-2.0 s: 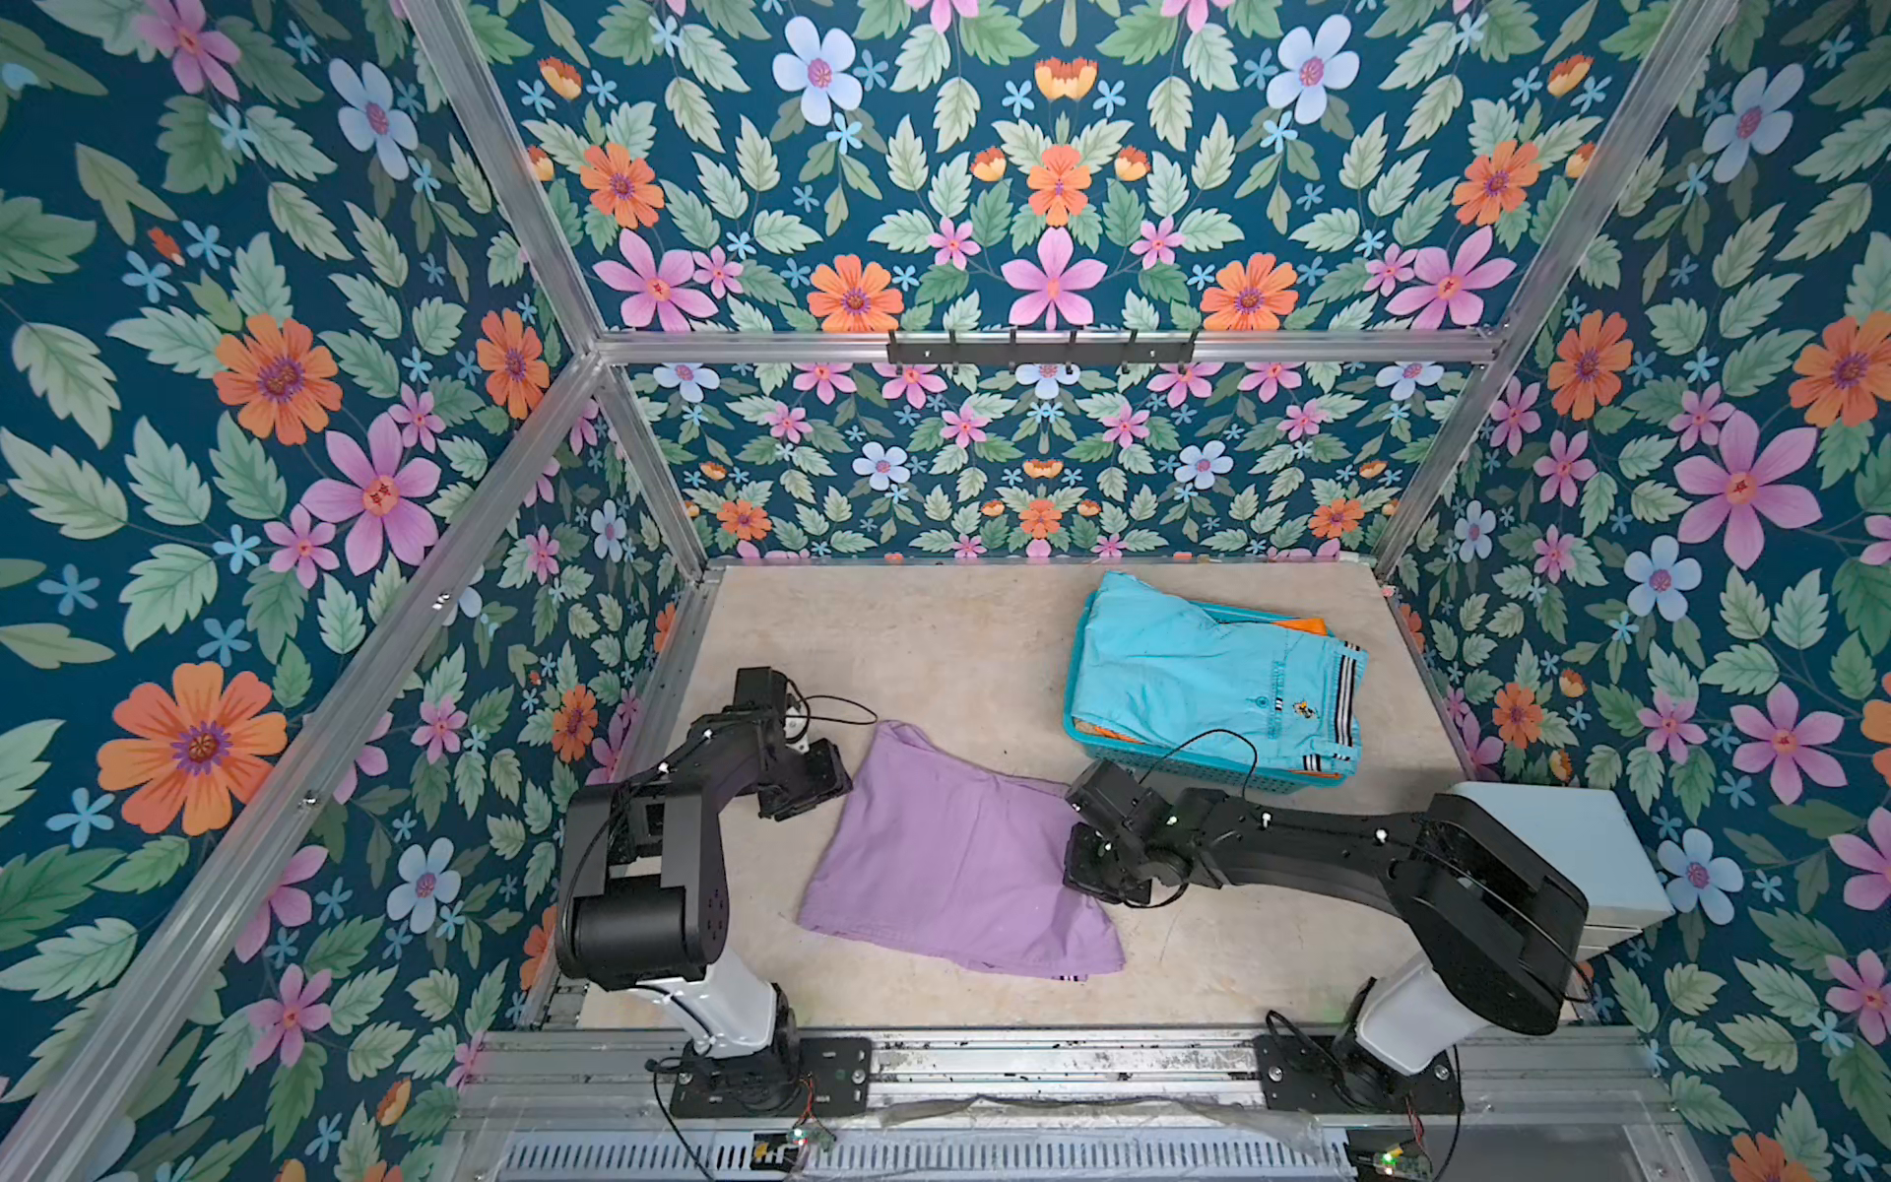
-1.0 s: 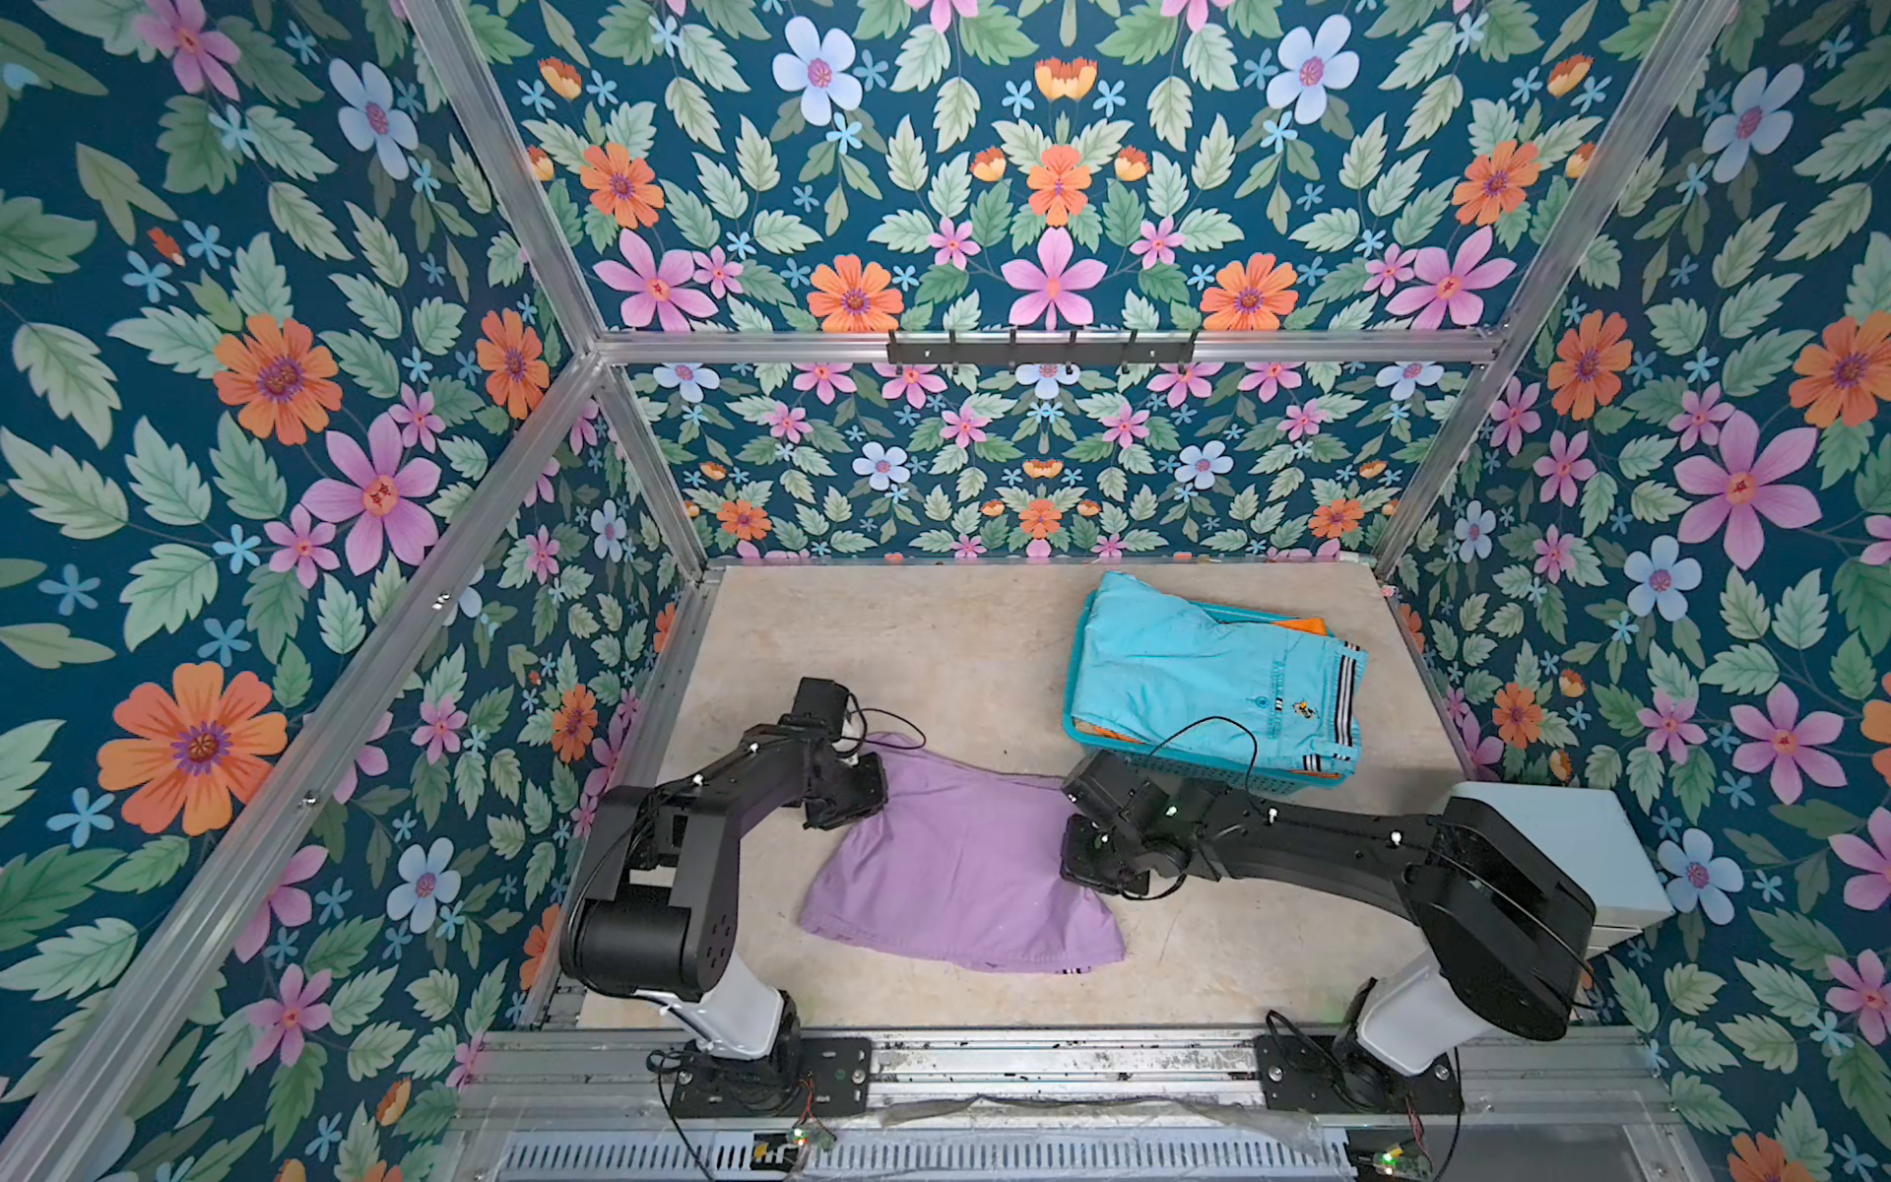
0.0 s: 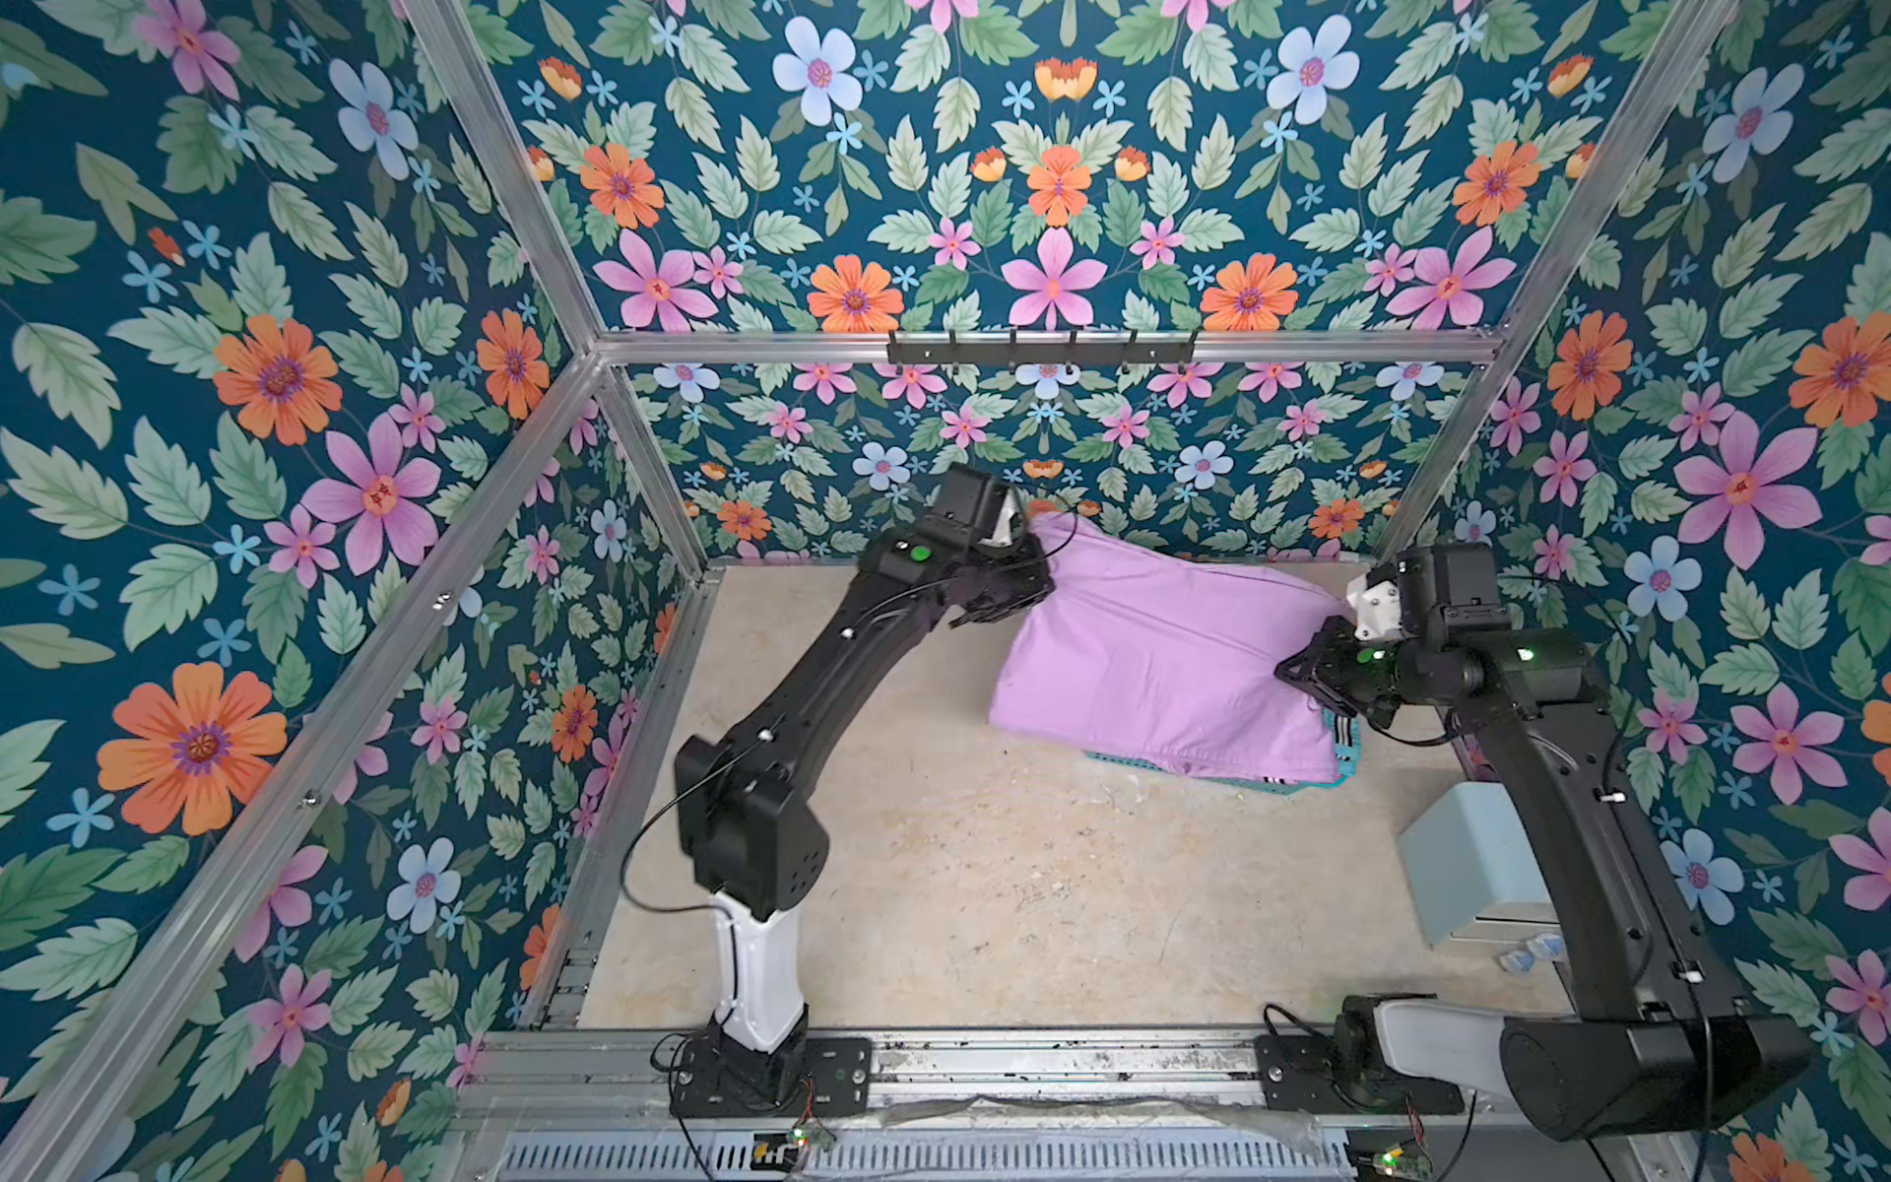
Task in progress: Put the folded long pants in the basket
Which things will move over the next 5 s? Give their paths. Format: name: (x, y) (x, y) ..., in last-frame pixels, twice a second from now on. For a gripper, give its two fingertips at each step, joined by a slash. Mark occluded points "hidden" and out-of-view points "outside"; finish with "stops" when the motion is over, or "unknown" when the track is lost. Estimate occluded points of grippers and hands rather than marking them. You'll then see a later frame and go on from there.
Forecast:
folded purple pants: (1173, 659) (1198, 679) (1100, 718) (1055, 708) (1055, 731) stops
teal basket with folded clothes: (1211, 691) (1187, 699) (1093, 724) (1040, 742) stops
robot's left gripper: (1044, 584)/(1047, 583) (1112, 603)/(1115, 601) (1039, 655)/(1043, 654) (938, 634)/(942, 632) (937, 696)/(940, 694) (921, 675)/(925, 674) (874, 706)/(919, 689) (901, 768)/(912, 764) (840, 730)/(873, 719) (1002, 664)/(1003, 664) (942, 648)/(943, 647)
robot's right gripper: (1282, 670)/(1289, 675) (1324, 685)/(1331, 691) (1218, 724)/(1226, 728) (1158, 682)/(1165, 685) (1149, 715)/(1156, 718) (1144, 702)/(1150, 704) (1161, 702)/(1199, 718) (1167, 762)/(1193, 776) (1187, 727)/(1222, 743) (1053, 677)/(1054, 678) (1132, 653)/(1132, 654)

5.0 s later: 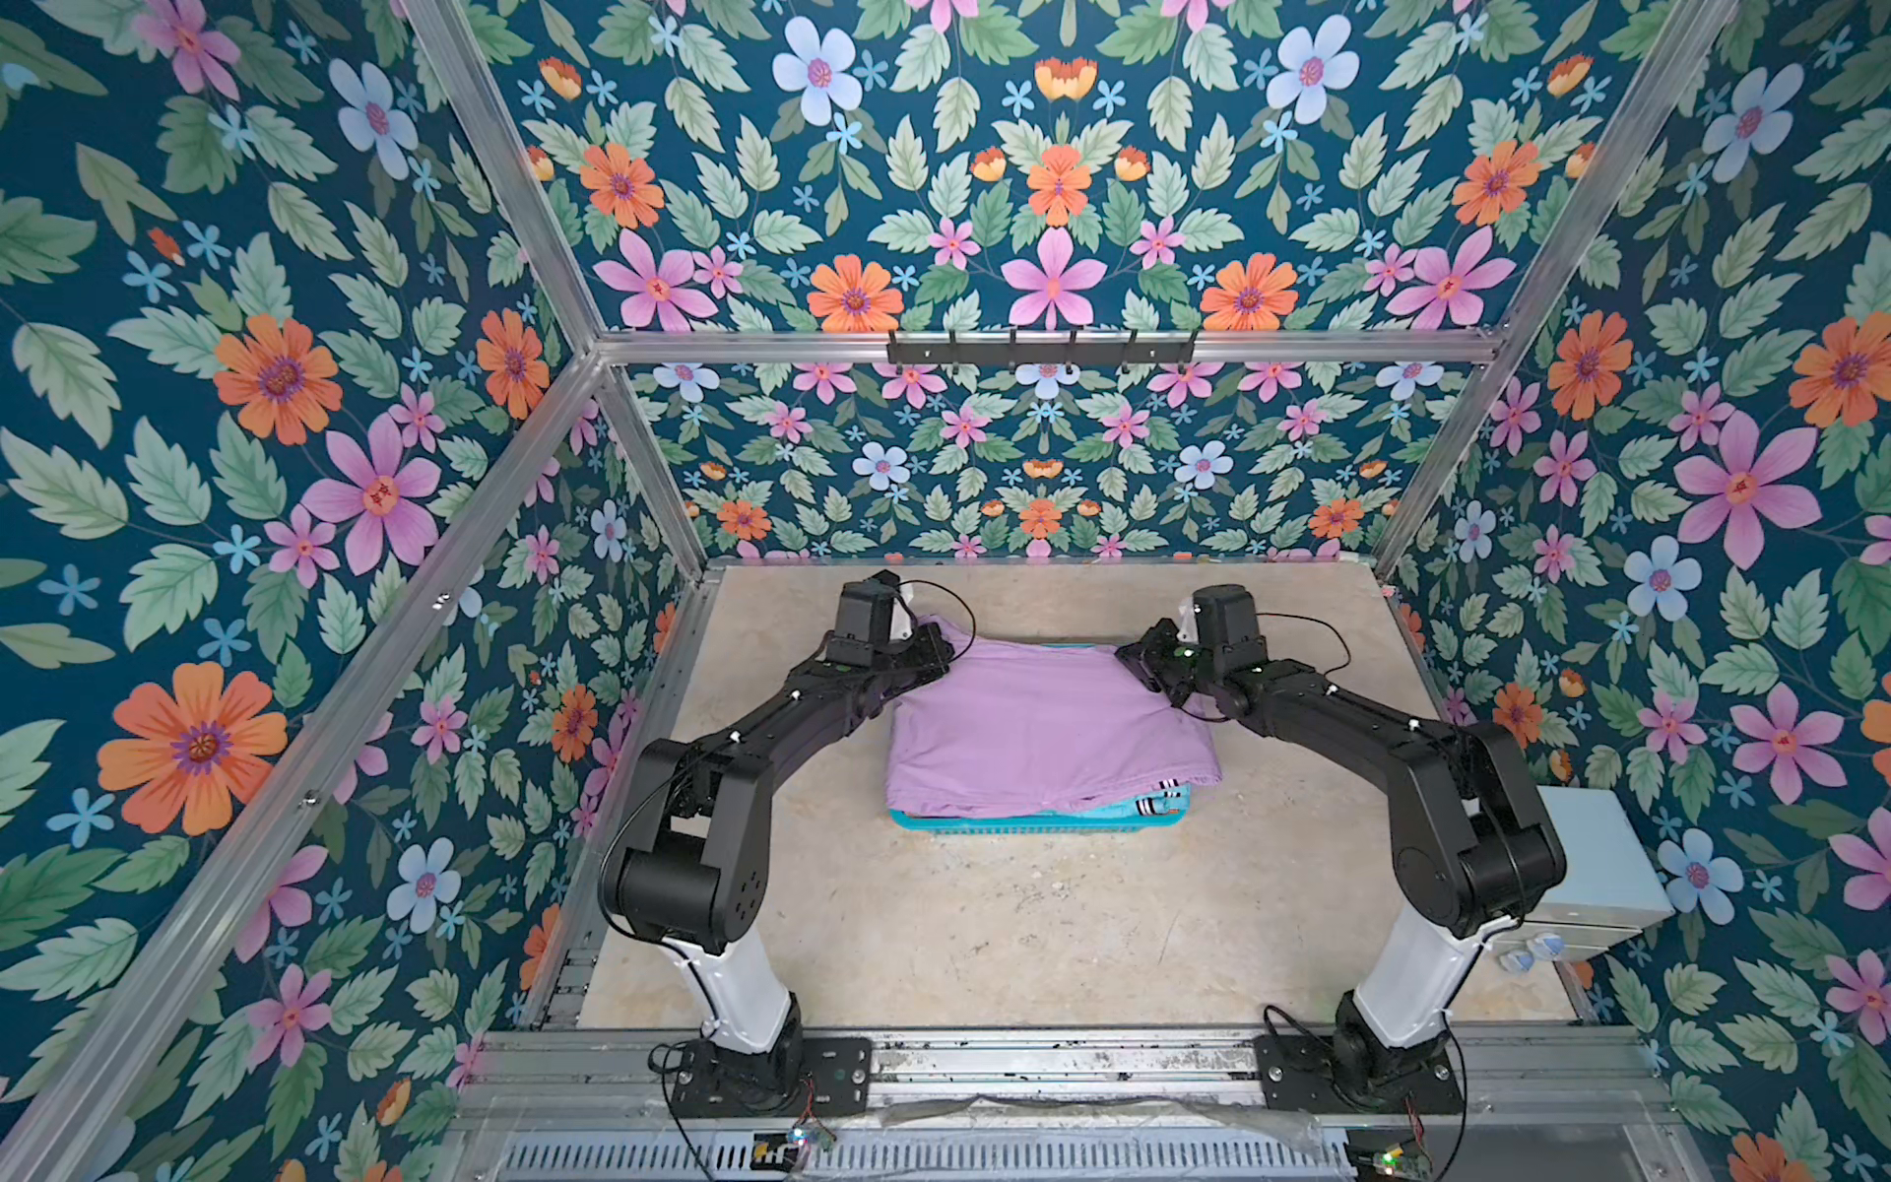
robot's left gripper: (947, 650)/(948, 649) (888, 639)/(888, 638) (959, 730)/(959, 730) (901, 717)/(902, 716) (950, 772)/(951, 772) (896, 701)/(897, 700) (967, 634)/(968, 633) (848, 634)/(863, 626) (749, 759)/(826, 743) (734, 745)/(807, 731) (737, 723)/(808, 709)
robot's right gripper: (1123, 654)/(1124, 655) (1153, 643)/(1153, 644) (1066, 731)/(1067, 732) (1183, 727)/(1183, 727) (1118, 771)/(1119, 772) (1231, 721)/(1231, 722) (1155, 656)/(1156, 657) (1237, 651)/(1238, 652) (1316, 756)/(1385, 793) (1301, 746)/(1371, 773) (1307, 717)/(1377, 743)

